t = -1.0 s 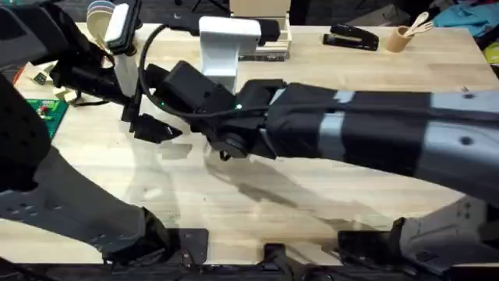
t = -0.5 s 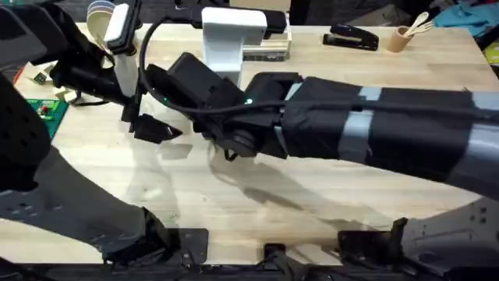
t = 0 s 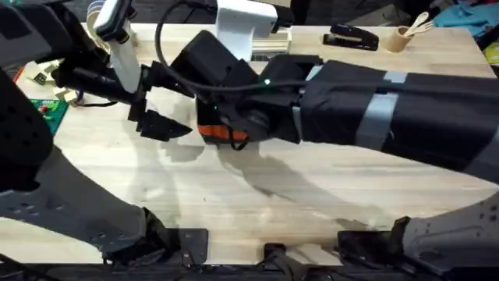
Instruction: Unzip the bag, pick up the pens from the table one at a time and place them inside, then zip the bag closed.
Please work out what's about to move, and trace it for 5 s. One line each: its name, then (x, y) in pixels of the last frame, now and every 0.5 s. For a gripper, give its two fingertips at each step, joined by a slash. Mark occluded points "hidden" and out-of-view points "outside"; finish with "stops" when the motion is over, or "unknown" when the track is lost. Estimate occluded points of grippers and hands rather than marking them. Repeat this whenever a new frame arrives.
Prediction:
robot's left gripper: (193, 95)/(192, 125) (211, 98)/(208, 127) (221, 102)/(217, 128) (219, 114)/(218, 116) (219, 114)/(219, 114) (221, 112)/(221, 112) (218, 116)/(218, 116) (217, 116)/(217, 116) (217, 116)/(217, 116) (218, 108)/(215, 128) (218, 105)/(214, 131)
robot's right gripper: (214, 102)/(214, 102) (216, 100)/(216, 100) (216, 100)/(216, 100) (216, 100)/(216, 100) (234, 95)/(234, 95) (283, 80)/(283, 80) (337, 74)/(337, 74) (351, 72)/(351, 72) (368, 34)/(392, 41) (385, 24)/(441, 32) (380, 37)/(436, 42)

